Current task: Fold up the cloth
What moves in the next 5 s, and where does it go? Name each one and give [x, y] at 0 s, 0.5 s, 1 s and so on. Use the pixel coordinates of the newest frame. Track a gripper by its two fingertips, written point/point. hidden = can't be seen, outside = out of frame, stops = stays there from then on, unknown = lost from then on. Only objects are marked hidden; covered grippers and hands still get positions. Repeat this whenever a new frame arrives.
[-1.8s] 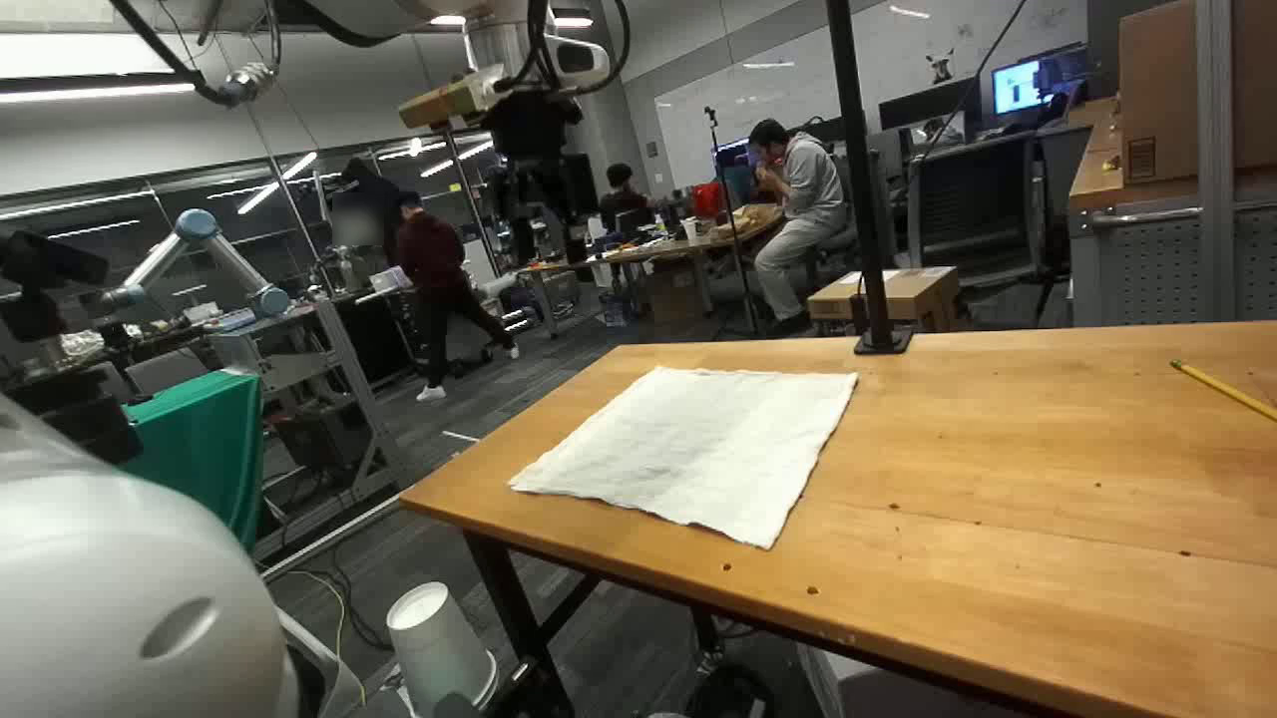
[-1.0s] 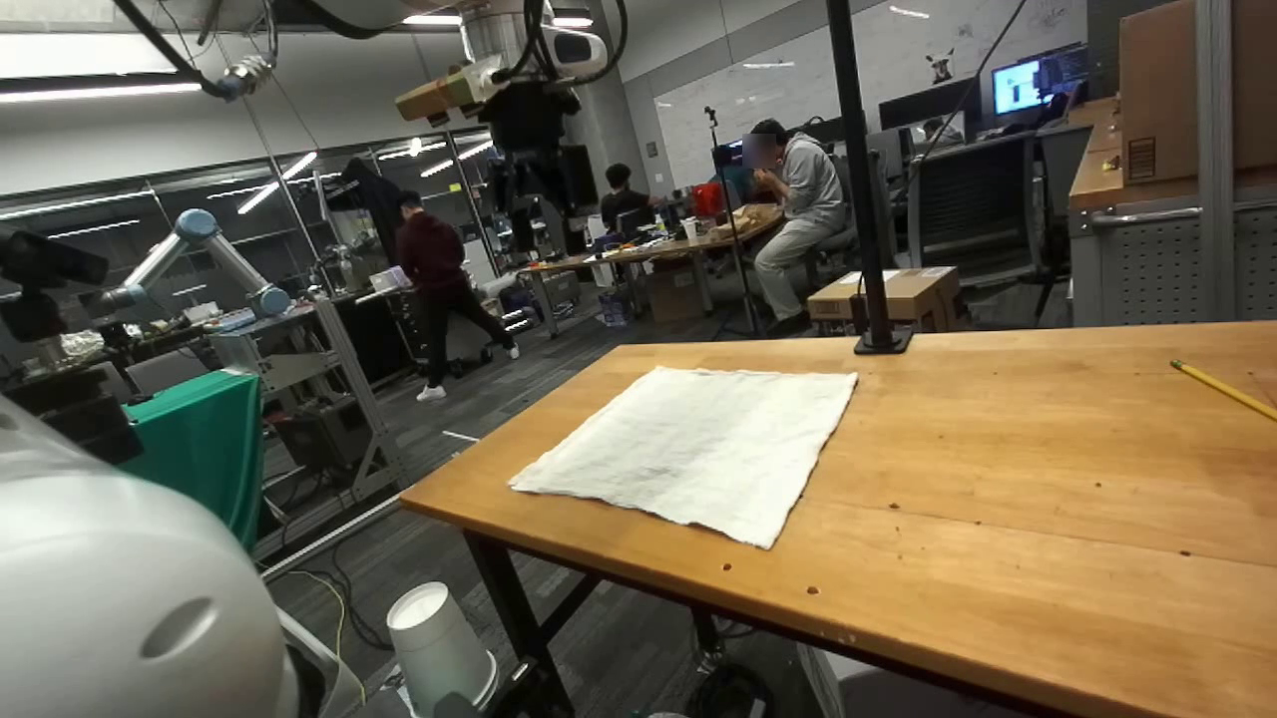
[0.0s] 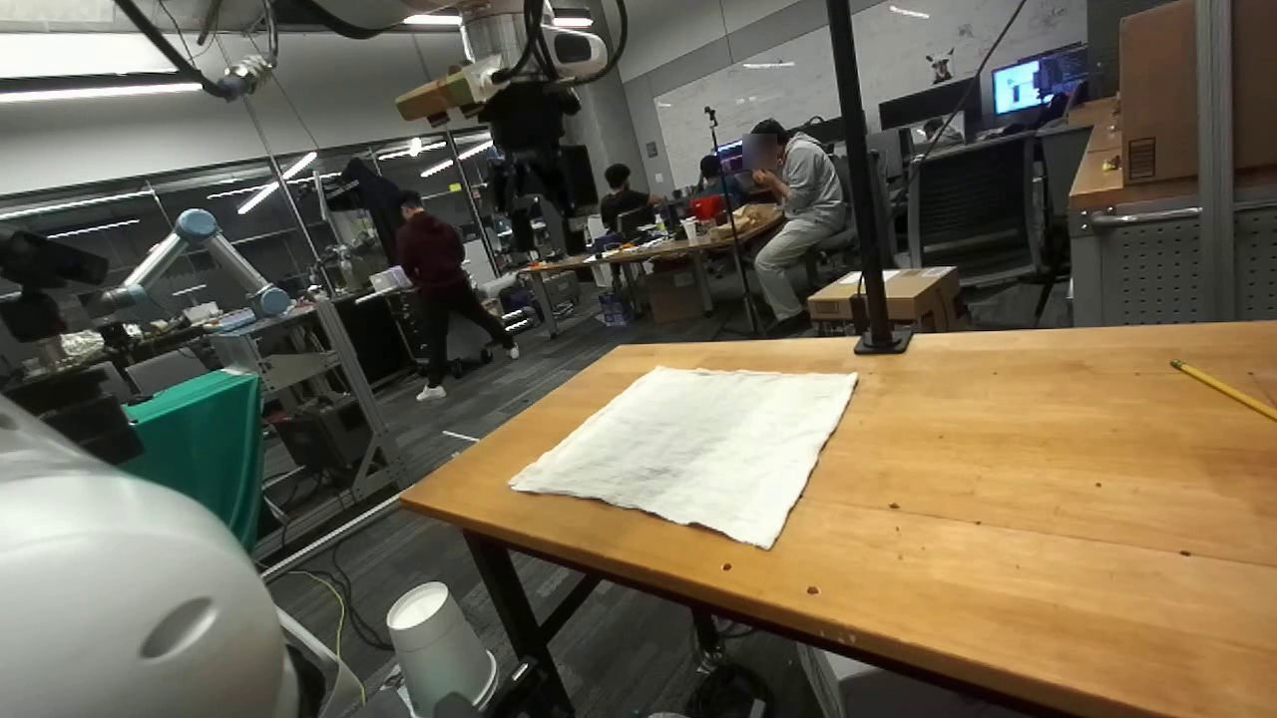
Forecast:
gripper: [579, 253]/[531, 252] [579, 253]/[531, 252] [579, 253]/[531, 252] [579, 254]/[531, 253] [598, 270]/[544, 272] [653, 285]/[589, 292] [708, 320]/[635, 325] [796, 345]/[714, 357] [834, 401]/[753, 406] [822, 471]/[746, 462] [800, 480]/[729, 464]

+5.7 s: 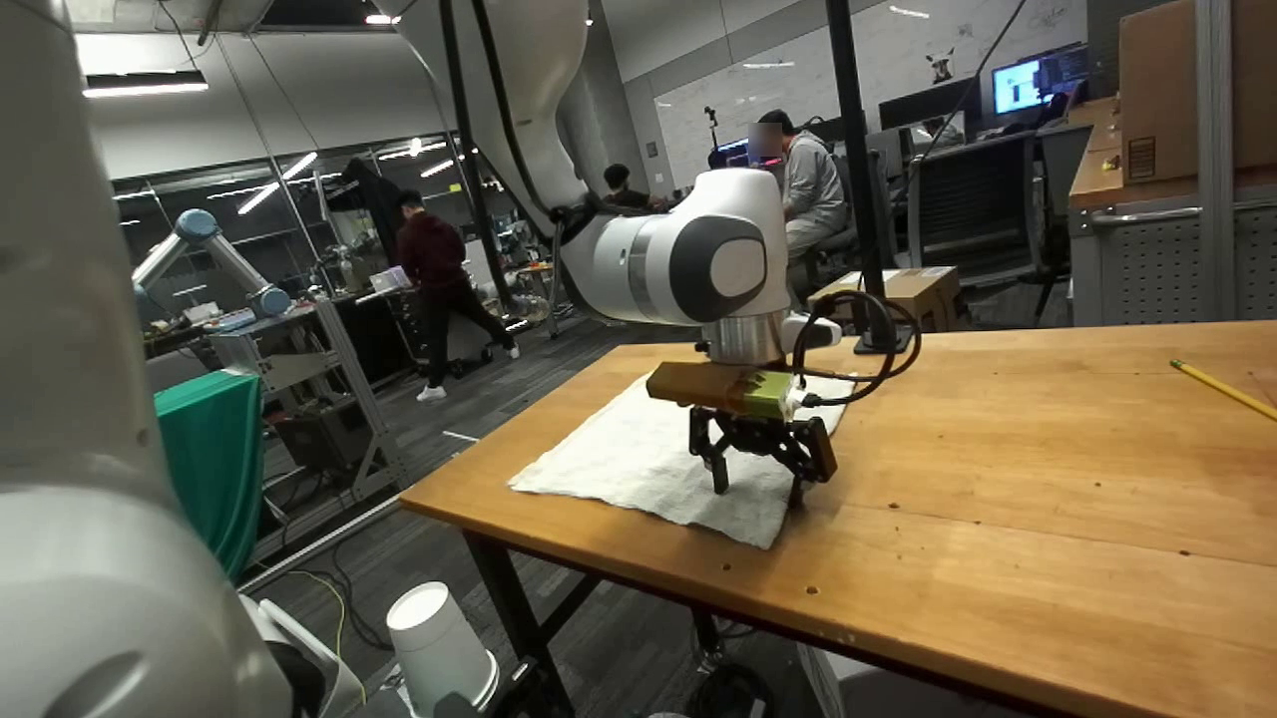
white cloth: [698, 445] [693, 447] [680, 433] [667, 418] [668, 408] [670, 399] [662, 397] [650, 389] [646, 382] [645, 391] [646, 401]
gripper: [795, 511]/[724, 494] [763, 513]/[731, 505] [691, 478]/[684, 477] [659, 393]/[652, 392] [674, 341]/[667, 342] [669, 332]/[663, 333] [656, 330]/[650, 332] [629, 314]/[624, 315] [623, 306]/[618, 307] [633, 326]/[626, 328] [647, 318]/[614, 326]

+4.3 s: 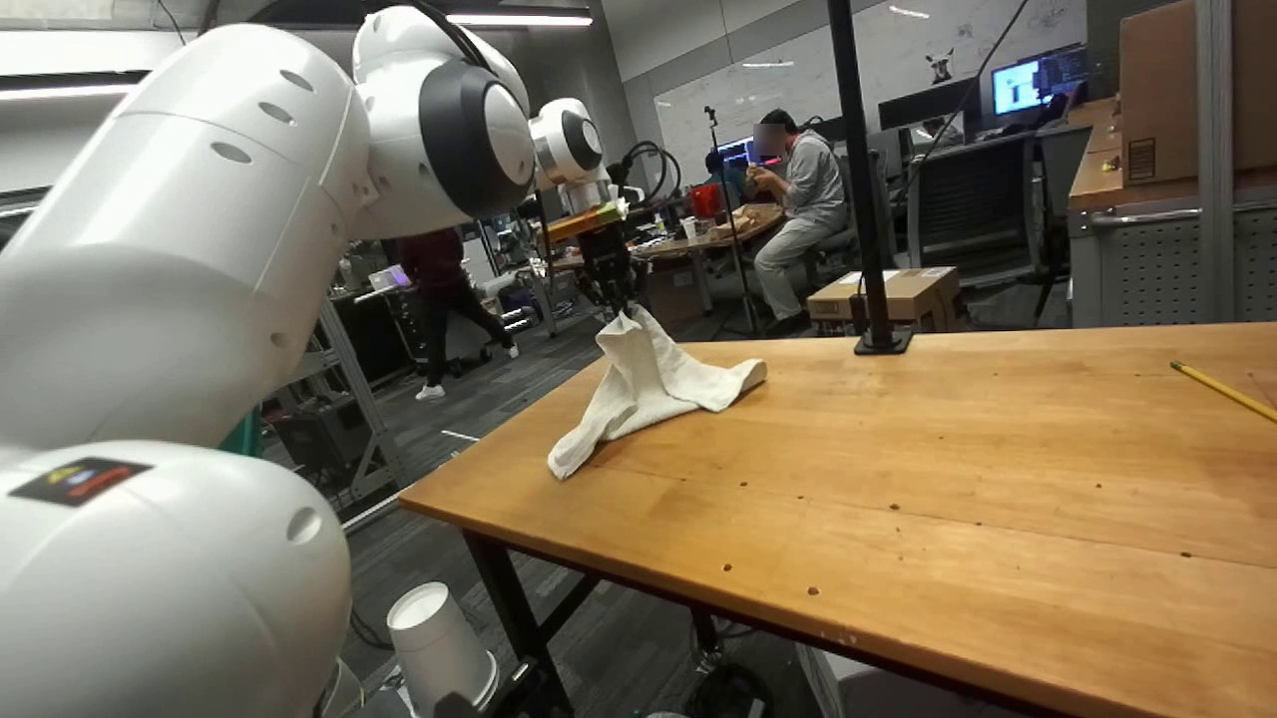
gripper: [630, 322]/[625, 323] [643, 322]/[618, 329] [665, 309]/[621, 321] [736, 298]/[690, 308] [797, 284]/[748, 292] [798, 305]/[750, 310] [784, 331]/[737, 332] [779, 349]/[733, 346] [776, 355]/[732, 352] [779, 362]/[736, 358] [769, 373]/[746, 371]

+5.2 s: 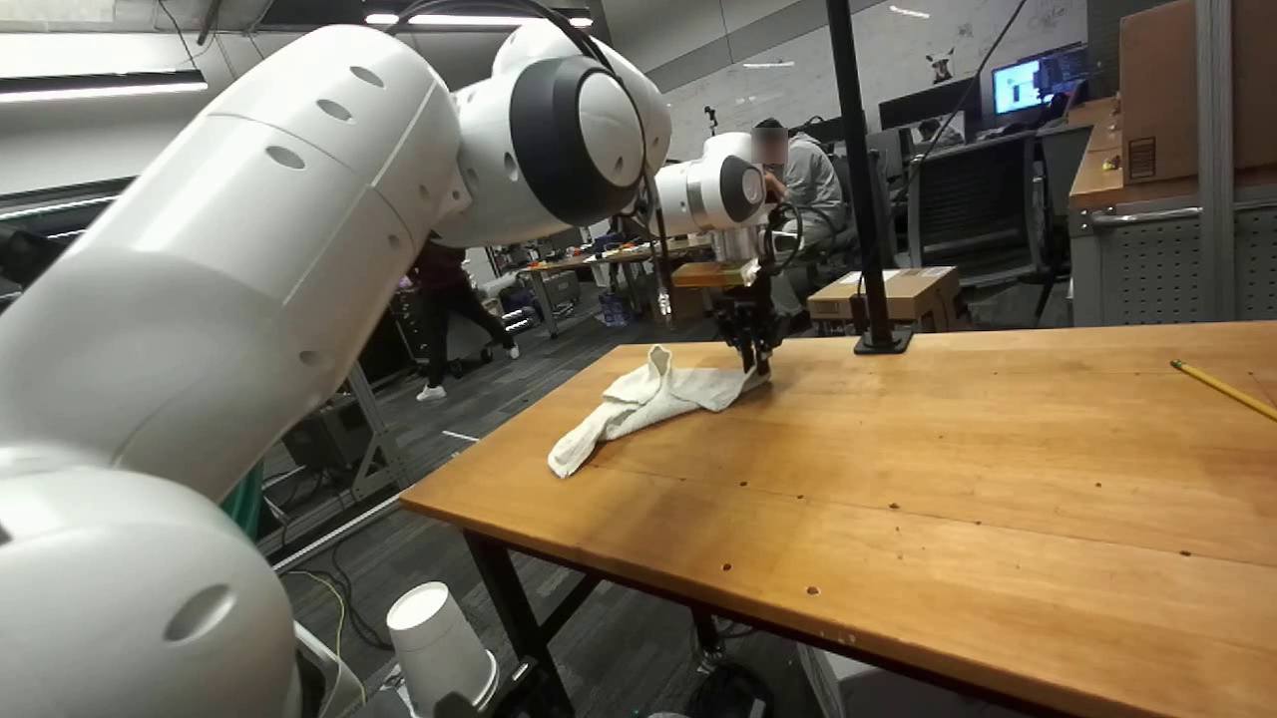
white cloth: [646, 403] [648, 401] [645, 396] [635, 393] [625, 395] [617, 400] [610, 405] stops
gripper: [765, 375]/[752, 373] [760, 368]/[759, 368] [722, 327]/[720, 327] [655, 308]/[654, 308] [628, 320]/[627, 320] [605, 332]/[604, 332] [570, 354]/[569, 355] [573, 390]/[572, 391] [579, 437]/[578, 437] [588, 431]/[577, 434] [594, 370]/[570, 377]

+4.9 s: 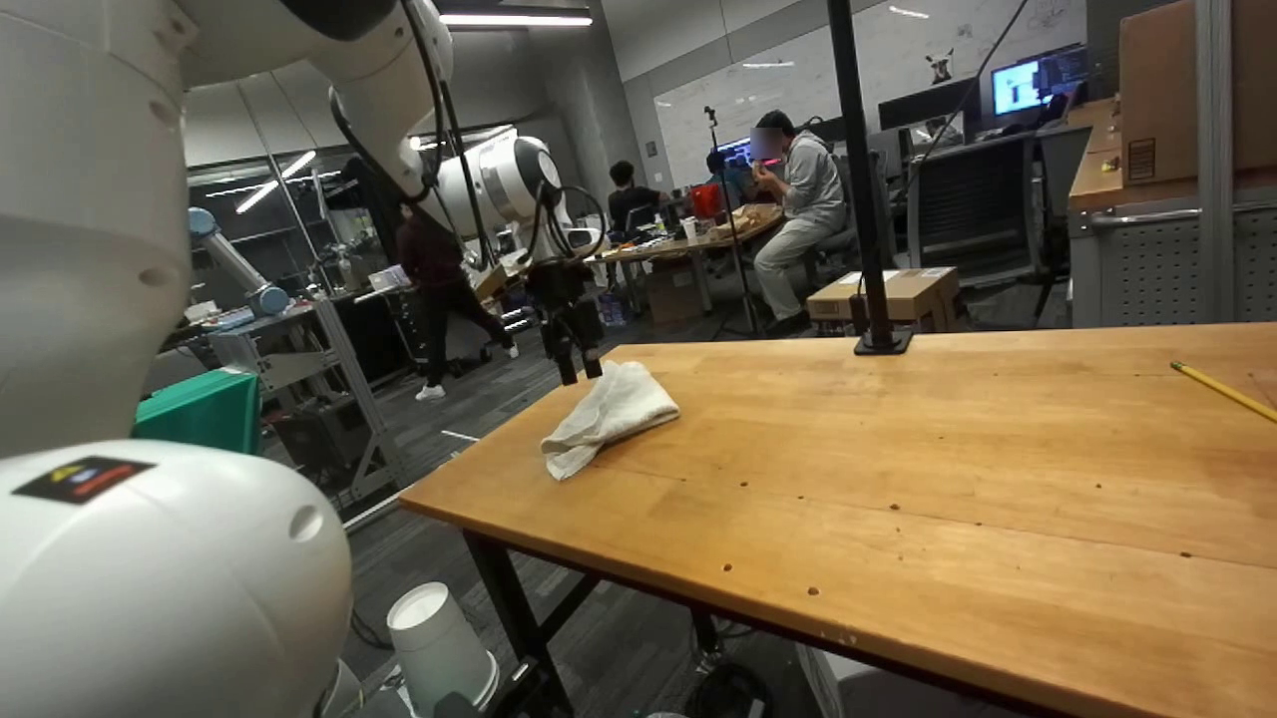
gripper: [595, 377]/[573, 384] [558, 361]/[533, 354] [561, 382]/[527, 372] [606, 390]/[561, 396] [603, 392]/[558, 398] [602, 368]/[558, 371] [606, 387]/[563, 388] [613, 407]/[571, 406] [609, 435]/[568, 431] [594, 463]/[553, 457] [585, 468]/[557, 463]

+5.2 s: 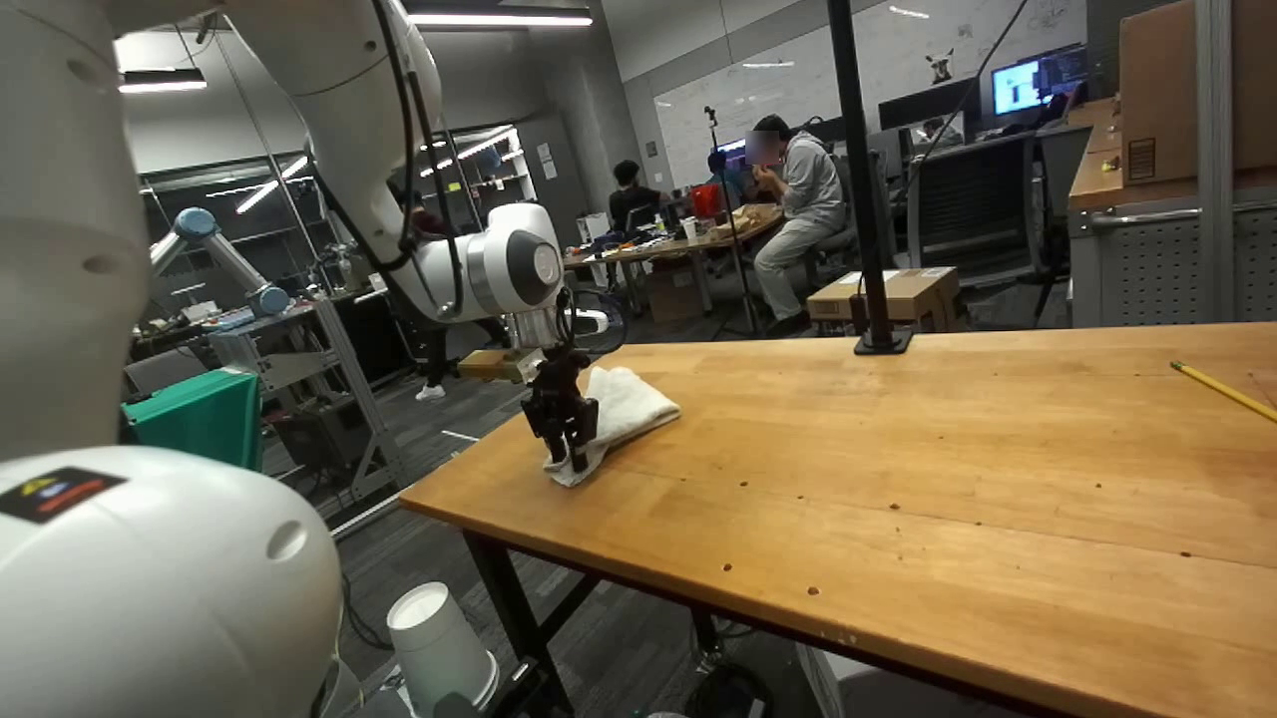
white cloth: [609, 419] [613, 418] [626, 413] [634, 409] [633, 400] [628, 397] [616, 394] [600, 382] [607, 378] stops
gripper: [581, 468]/[562, 465] [575, 466]/[574, 466] [597, 442]/[596, 442] [619, 411]/[618, 411] [611, 371]/[609, 371] [592, 375]/[590, 375] [573, 374]/[571, 375] [566, 340]/[565, 341] [584, 331]/[583, 331] [598, 326]/[596, 327] [587, 333]/[586, 333]

